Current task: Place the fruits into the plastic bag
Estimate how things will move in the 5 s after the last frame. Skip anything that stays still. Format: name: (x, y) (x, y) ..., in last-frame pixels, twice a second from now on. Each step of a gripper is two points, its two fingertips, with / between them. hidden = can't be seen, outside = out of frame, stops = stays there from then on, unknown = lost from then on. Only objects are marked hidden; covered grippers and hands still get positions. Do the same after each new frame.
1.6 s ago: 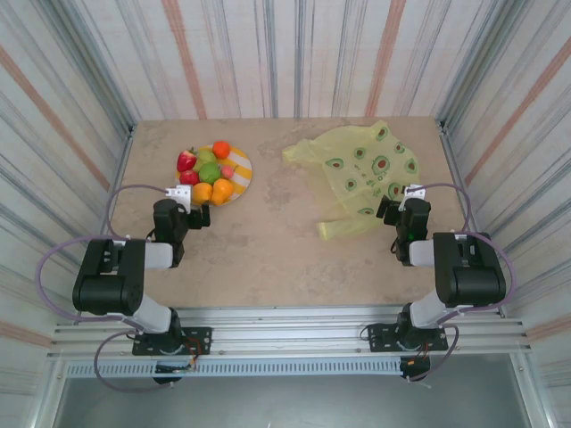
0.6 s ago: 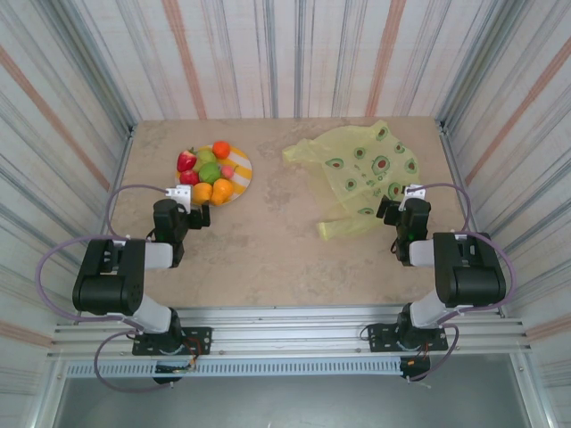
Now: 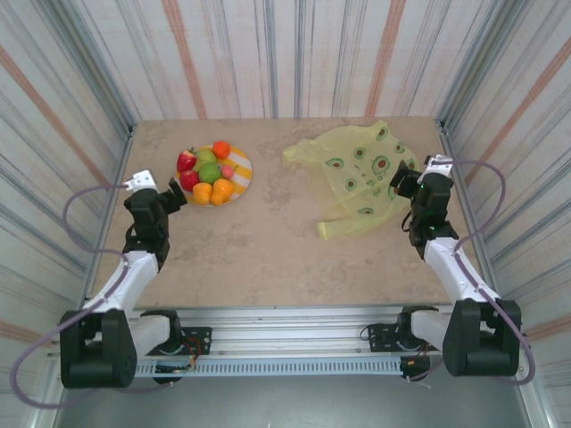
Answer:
yellow plastic bag with avocado print: (364, 177) (364, 177) (364, 177) (367, 179) (372, 183) (372, 190) (364, 198) (355, 199) (348, 202) (342, 207) (337, 212)
robot's left gripper: (141, 193)/(172, 180) (182, 194)/(207, 181) (198, 197)/(224, 187) (199, 198)/(225, 188) (203, 199)/(230, 191) (276, 187)/(300, 206) (300, 184)/(314, 199) (312, 192)/(312, 192) (304, 200)/(304, 200) (284, 190)/(294, 195) (248, 175)/(272, 179)
robot's right gripper: (401, 163)/(433, 173) (338, 171)/(369, 168) (328, 187)/(352, 178) (340, 188)/(352, 183) (363, 183)/(363, 183) (359, 178)/(359, 178) (351, 192)/(351, 192) (341, 205)/(354, 200) (334, 200)/(351, 190) (337, 191)/(337, 191) (336, 193)/(336, 193)

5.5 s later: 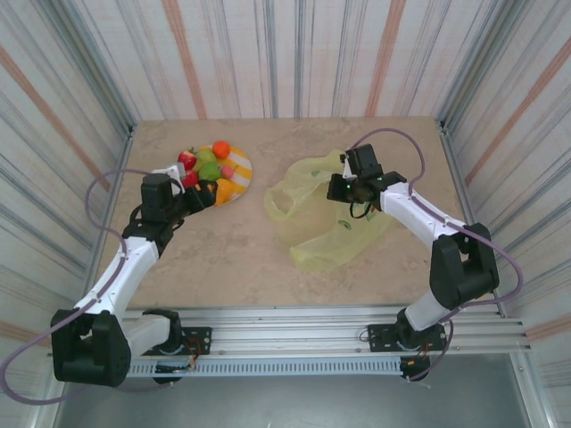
yellow plastic bag with avocado print: (333, 210) (336, 207) (339, 204) (343, 204) (342, 207) (343, 211) stops
robot's left gripper: (193, 194)/(216, 184) (209, 191)/(235, 186) (245, 189)/(270, 196) (279, 197)/(300, 218) (283, 184)/(302, 200) (270, 169)/(287, 178) (205, 181)/(231, 181) (213, 179)/(239, 183) (214, 178)/(239, 187) (214, 181)/(238, 191) (216, 185)/(236, 193)
robot's right gripper: (330, 191)/(331, 191) (335, 186)/(336, 186) (341, 187)/(341, 187) (347, 180)/(347, 180) (344, 187)/(344, 187) (347, 197)/(347, 197) (352, 195)/(352, 195) (349, 196)/(349, 196) stops

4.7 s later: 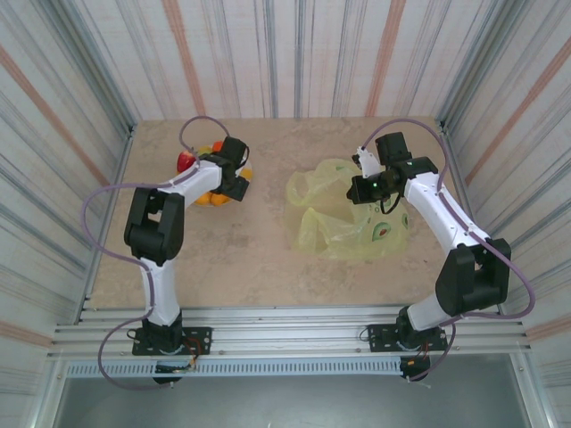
yellow plastic bag with avocado print: (346, 211) (345, 211) (345, 211) (340, 207) (332, 210) (325, 210) (326, 210) (331, 213) (333, 214) (329, 213) (327, 213)
orange: (222, 191) (222, 191) (250, 202) (287, 222) (307, 214) (319, 208) (326, 211) (335, 213) stops
robot's left gripper: (215, 183)/(238, 192) (218, 185)/(235, 192) (247, 192)/(264, 197) (288, 212)/(303, 219) (317, 201)/(331, 206) (320, 204)/(335, 207) (317, 204)/(337, 207) (300, 201)/(320, 207) (274, 200)/(294, 209) (194, 191)/(222, 186) (190, 194)/(216, 191)
robot's right gripper: (348, 197)/(348, 197) (347, 197)/(347, 197) (347, 196)/(347, 196) (339, 190)/(339, 190) (325, 190)/(325, 191) (323, 189)/(323, 189) (327, 187)/(327, 187) (338, 194)/(338, 195) stops

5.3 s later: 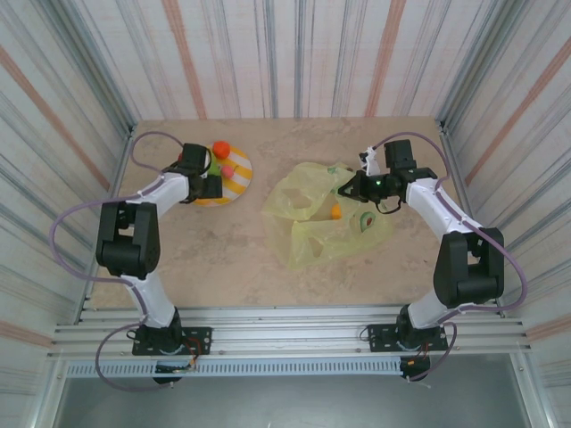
orange: (203, 193) (203, 193) (203, 193) (217, 200) (275, 222) (307, 221) (320, 207) (318, 201) (320, 203) stops
robot's left gripper: (192, 191)/(217, 190) (193, 192)/(216, 191) (196, 192)/(213, 192) (201, 196)/(218, 195) (267, 223)/(282, 227) (302, 220)/(315, 224) (312, 201)/(326, 204) (313, 195)/(329, 196) (312, 194)/(333, 197) (305, 199)/(326, 203) (285, 200)/(304, 208)
robot's right gripper: (339, 192)/(339, 192) (338, 192)/(338, 192) (338, 192)/(338, 192) (338, 192)/(338, 192) (337, 190)/(337, 190) (326, 188)/(326, 188) (324, 192)/(324, 192) (323, 195)/(323, 195) (326, 193)/(326, 193) (334, 196)/(334, 196) (334, 196)/(334, 196)

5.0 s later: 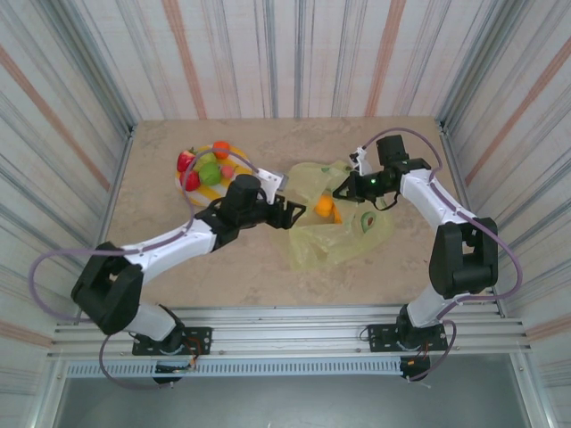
red apple: (189, 180) hidden hidden (189, 180) (189, 180) (188, 181) (204, 192) (260, 215) (297, 225) (306, 215) (315, 206)
robot's left gripper: (284, 200)/(304, 208) (207, 181)/(231, 177) (168, 180)/(193, 171) (173, 178)/(196, 171) (177, 183)/(197, 178) (179, 184)/(195, 180) (180, 187)/(196, 182) (258, 219)/(273, 221) (297, 221)/(310, 225) (298, 201)/(313, 203) (303, 199)/(323, 201)
robot's right gripper: (334, 195)/(334, 195) (328, 194)/(328, 194) (321, 195)/(322, 195) (321, 196)/(321, 196) (320, 194)/(320, 194) (320, 194)/(320, 194) (320, 194)/(320, 194) (322, 193)/(322, 193) (316, 193)/(316, 193) stops

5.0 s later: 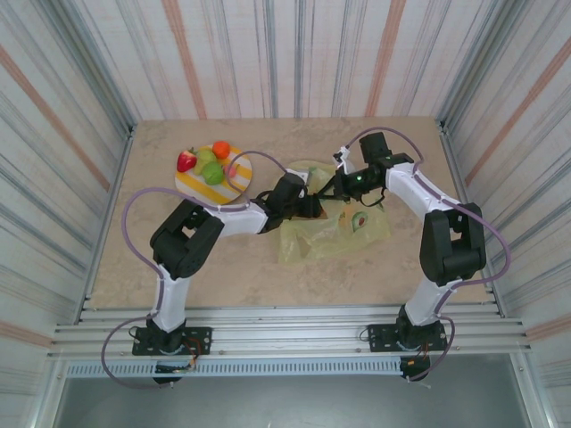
orange: (342, 215) (343, 214) (344, 213) (344, 213) (344, 213) (339, 220) (339, 225) stops
red apple: (315, 206) (316, 206) (315, 205) (315, 205) (316, 205) (320, 211) (325, 220) (320, 233) stops
robot's left gripper: (303, 199)/(323, 201) (295, 202)/(317, 206) (268, 214)/(289, 219) (256, 229)/(274, 227) (283, 227)/(284, 227) (300, 212)/(300, 212) (293, 223)/(295, 224) (252, 206)/(270, 208) (199, 185)/(227, 179) (197, 173)/(225, 167) (197, 176)/(221, 170)
robot's right gripper: (319, 196)/(319, 196) (325, 193)/(325, 193) (326, 192)/(326, 192) (326, 192)/(326, 192) (328, 192)/(328, 192) (354, 191)/(354, 191) (351, 185)/(351, 185) (344, 184)/(344, 184) (339, 183)/(339, 183) stops

